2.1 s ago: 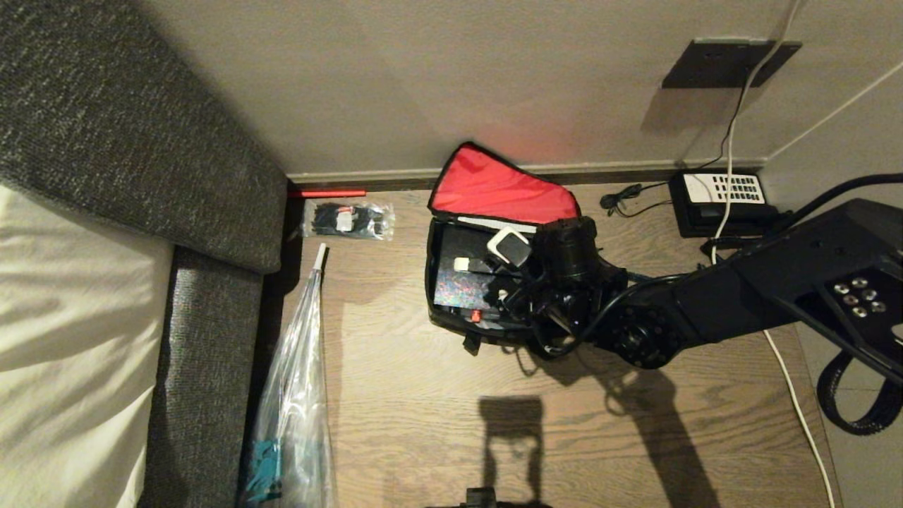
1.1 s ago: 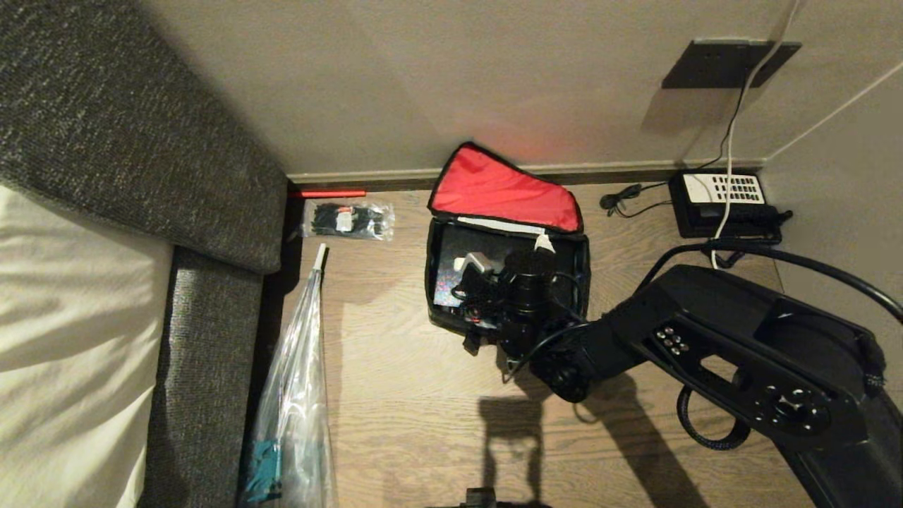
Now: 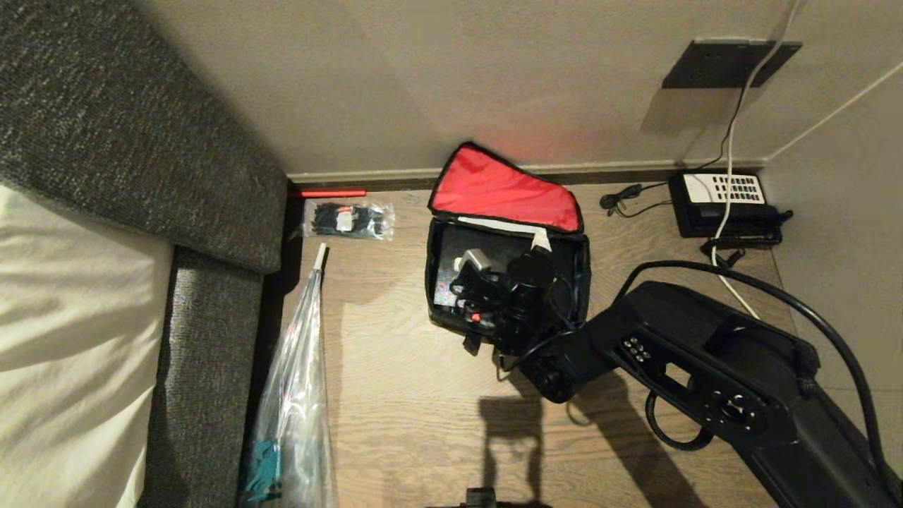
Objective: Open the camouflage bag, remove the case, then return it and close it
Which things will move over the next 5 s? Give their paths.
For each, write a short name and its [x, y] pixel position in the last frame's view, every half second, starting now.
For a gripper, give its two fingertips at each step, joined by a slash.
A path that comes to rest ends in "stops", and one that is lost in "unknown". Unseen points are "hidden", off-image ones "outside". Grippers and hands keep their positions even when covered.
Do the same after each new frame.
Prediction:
black case with handle: [505, 279] [505, 279] [505, 279] [505, 279] [505, 279] [505, 279] [505, 279] [505, 278] [512, 273] [518, 266] [519, 257]
robot's right gripper: [512, 277]/[536, 236] [517, 270]/[542, 231] [520, 266]/[546, 230] [521, 273]/[546, 239] [520, 280]/[544, 247] [523, 283]/[540, 259] [529, 275]/[531, 272] [529, 271]/[531, 268] [529, 249]/[532, 245] [527, 230]/[531, 227] [530, 226]/[533, 222]

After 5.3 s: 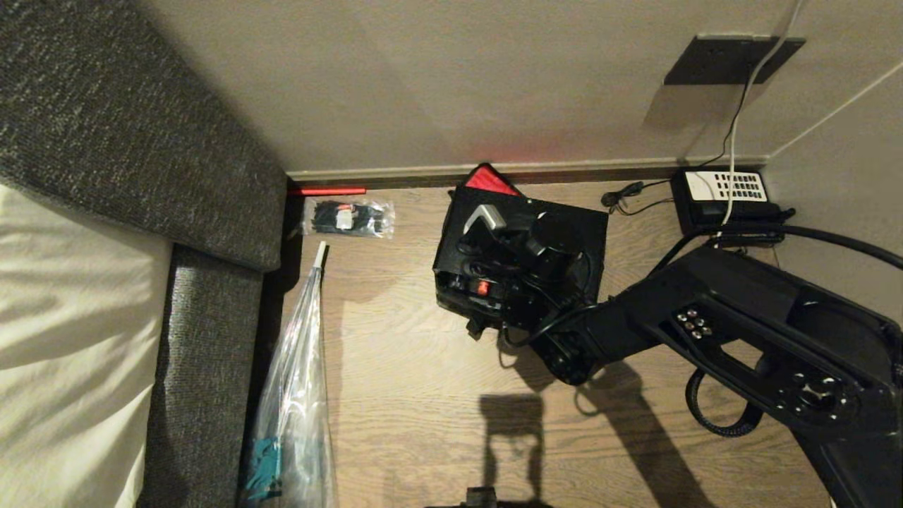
black case with handle: [519, 251] [522, 243] [526, 236] [533, 229] [543, 224] [557, 222] [577, 221] [601, 220] [625, 218] [644, 217] [655, 216]
robot's right gripper: [532, 214]/[536, 209] [532, 202]/[536, 197] [538, 192]/[543, 188] [547, 184]/[552, 179] [555, 177]/[560, 172] [572, 171]/[577, 166] [600, 170]/[606, 164] [632, 170]/[638, 165] [662, 167]/[669, 162] [692, 166]/[699, 161] [706, 168]/[713, 164]

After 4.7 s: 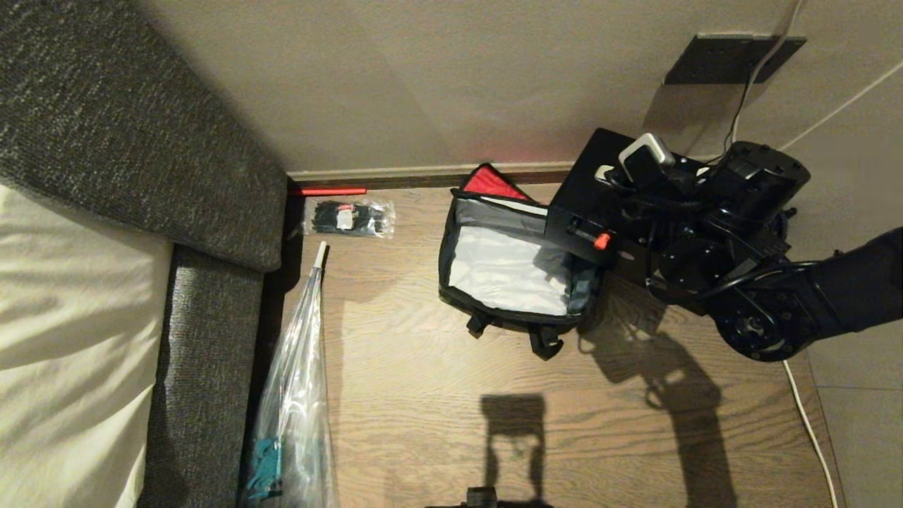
black case with handle: [650, 217] [659, 216] [672, 216] [686, 217] [695, 216] [708, 216] [718, 217] [725, 225] [721, 242] [710, 259] [703, 270]
robot's right gripper: [697, 165]/[704, 160] [711, 168]/[719, 163] [729, 169]/[737, 164] [745, 168]/[753, 163] [758, 168]/[766, 164] [777, 169]/[785, 165] [793, 167]/[801, 163] [808, 177]/[817, 173] [808, 201]/[816, 197] [771, 224]/[777, 221] [743, 259]/[748, 256]

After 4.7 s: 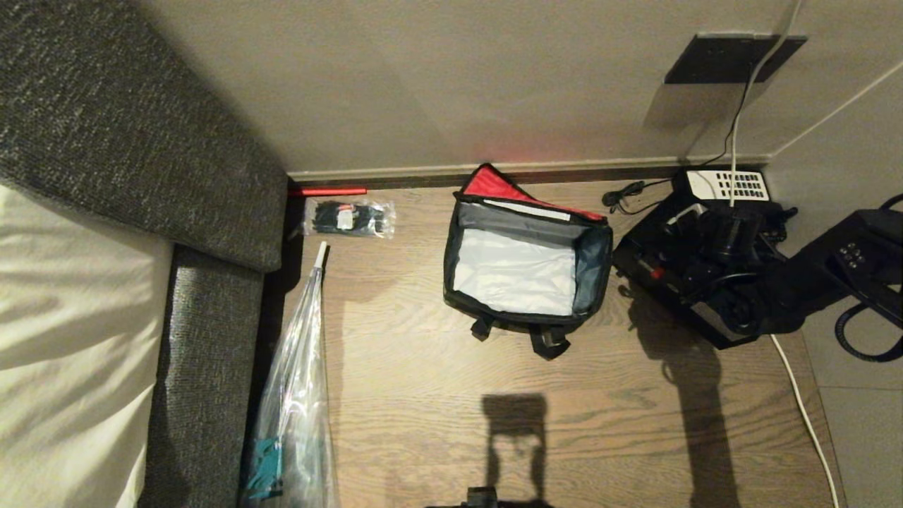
robot's right gripper: [756, 240]/[761, 237] [727, 269]/[742, 261] [691, 294]/[728, 271] [728, 282]/[772, 255] outside outside outside outside stops

